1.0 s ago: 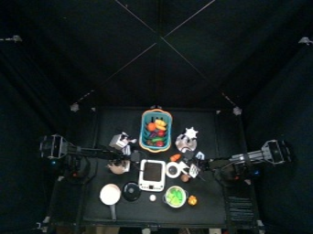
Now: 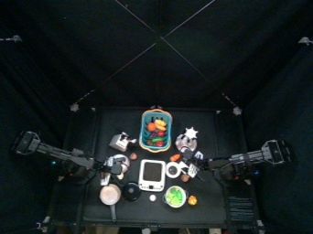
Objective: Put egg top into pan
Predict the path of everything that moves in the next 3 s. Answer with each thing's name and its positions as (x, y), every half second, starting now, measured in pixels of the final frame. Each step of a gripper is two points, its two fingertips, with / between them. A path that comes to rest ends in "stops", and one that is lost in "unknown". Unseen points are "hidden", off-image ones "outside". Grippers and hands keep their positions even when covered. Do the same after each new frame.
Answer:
small frying pan with gray handle: (111, 197) (111, 197) (111, 197) (111, 197) (110, 196) (110, 193) (110, 190)
left gripper: (116, 182)/(119, 169) (109, 189)/(113, 177) (110, 192)/(114, 180) (110, 194)/(114, 182) (112, 194)/(115, 183) (114, 192)/(117, 185) (117, 190)/(118, 186)

